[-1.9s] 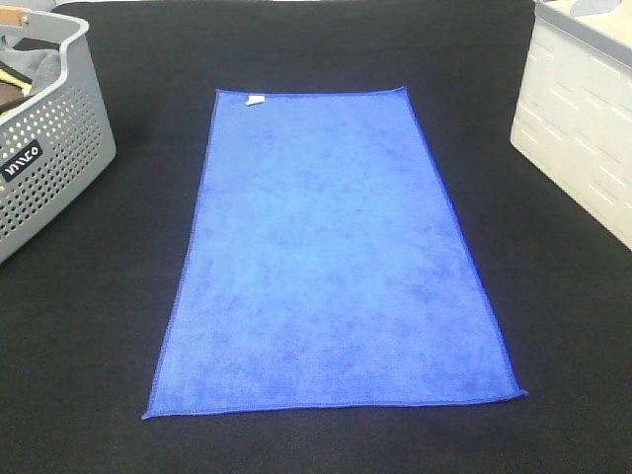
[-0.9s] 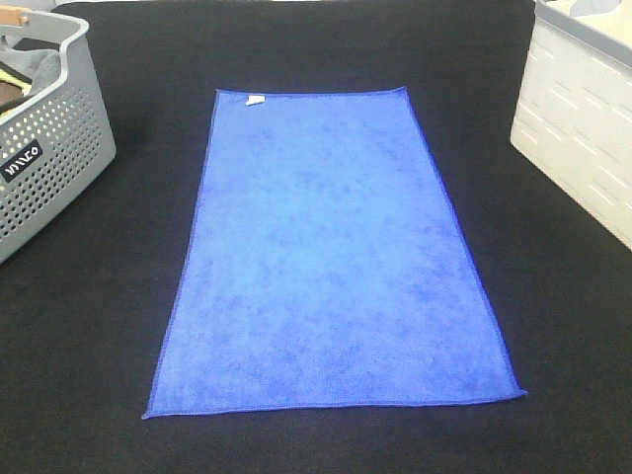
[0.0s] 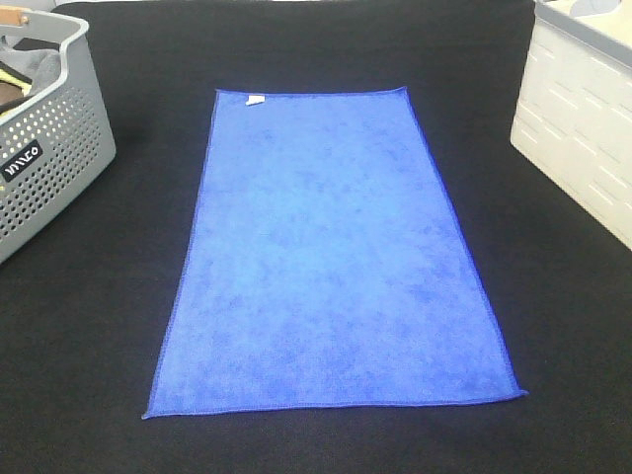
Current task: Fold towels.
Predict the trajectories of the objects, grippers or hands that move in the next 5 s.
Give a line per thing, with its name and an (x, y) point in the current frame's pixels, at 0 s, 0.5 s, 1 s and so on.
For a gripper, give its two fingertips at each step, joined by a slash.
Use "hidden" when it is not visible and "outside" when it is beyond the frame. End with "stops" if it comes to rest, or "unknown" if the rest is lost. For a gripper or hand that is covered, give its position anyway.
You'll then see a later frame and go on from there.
left gripper: outside outside outside outside outside outside outside (146, 297)/(103, 329) (191, 312)/(147, 340) (212, 326)/(172, 349) (194, 357)/(169, 373)
right gripper: outside outside outside outside outside outside outside (494, 302)/(558, 324) (465, 317)/(520, 342) (456, 324)/(501, 348) (470, 346)/(499, 361)

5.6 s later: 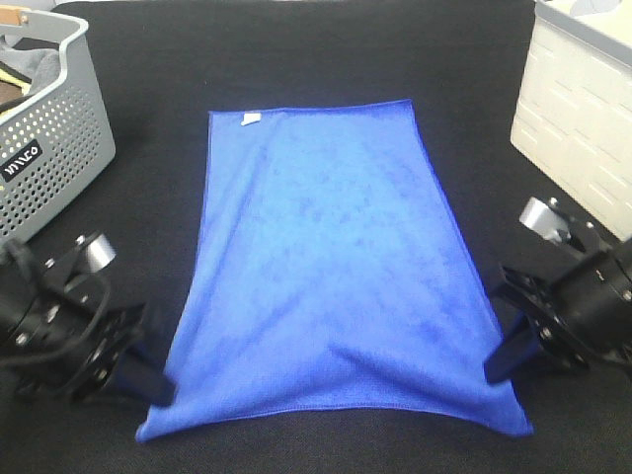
blue towel: (329, 276) (325, 318) (321, 258) (323, 210) (319, 181) (318, 184) (318, 189) stops
left gripper: (172, 393)/(166, 401) (137, 433)/(131, 443) (166, 290)/(161, 298) (208, 159)/(200, 167) (219, 106)/(212, 113) (236, 99)/(204, 115) (240, 128)/(196, 149) (237, 169)/(189, 192) (228, 205)/(176, 225) (244, 203)/(191, 224) (241, 219)/(217, 221)
right gripper: (487, 372)/(496, 377) (516, 418)/(523, 427) (488, 268)/(495, 275) (452, 147)/(460, 152) (429, 112)/(436, 116) (410, 110)/(441, 122) (414, 139)/(459, 156) (430, 180)/(481, 200) (431, 186)/(478, 208) (428, 193)/(471, 213) (419, 205)/(449, 212)

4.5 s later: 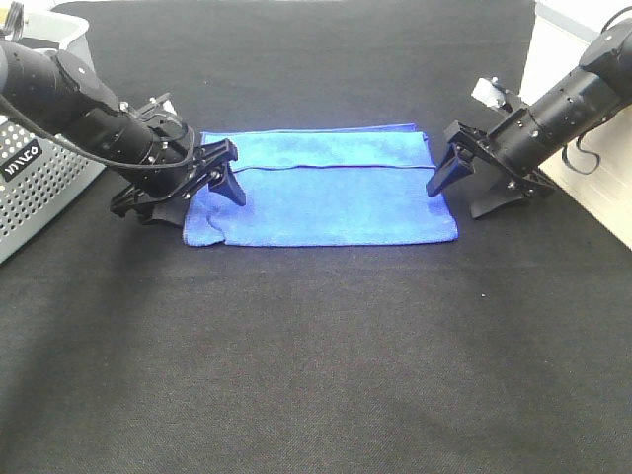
blue towel: (318, 189) (323, 189) (320, 209) (316, 249) (314, 234) (308, 215) (305, 203) (305, 203) (305, 203) (297, 203) (235, 192)
left gripper: (244, 201)/(190, 224) (241, 218)/(216, 221) (223, 250)/(206, 253) (198, 297)/(186, 299) (205, 255)/(184, 261) (218, 214)/(179, 227) (224, 179)/(168, 199) (213, 180)/(150, 203) (234, 192)/(178, 209) (199, 200)/(181, 203) (137, 143)/(121, 144)
right gripper: (429, 193)/(473, 213) (419, 205)/(451, 212) (431, 234)/(451, 234) (451, 283)/(466, 280) (443, 243)/(462, 245) (428, 207)/(455, 218) (418, 175)/(461, 196) (417, 166)/(473, 190) stops

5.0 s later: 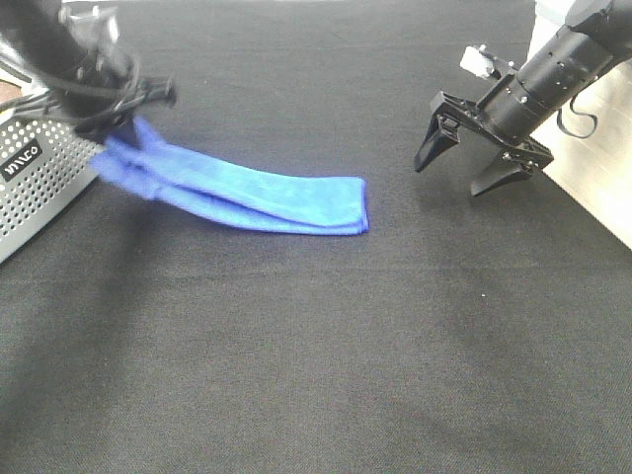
blue towel: (235, 192) (281, 195) (295, 201) (297, 203) stops
left gripper: (137, 143)/(121, 144) (253, 142)/(236, 148) (317, 157)/(292, 175) (344, 120)/(283, 153) (245, 19)/(192, 55) (229, 21)/(181, 55) (175, 19)/(118, 40) (111, 15)/(43, 22) outside outside outside
right gripper: (417, 168)/(473, 193) (415, 173)/(472, 197) (411, 164)/(467, 192) (396, 129)/(455, 160) (299, 95)/(348, 144) (303, 144)/(348, 187) (352, 122)/(405, 157) (413, 81)/(477, 108) (513, 39)/(594, 57) outside outside

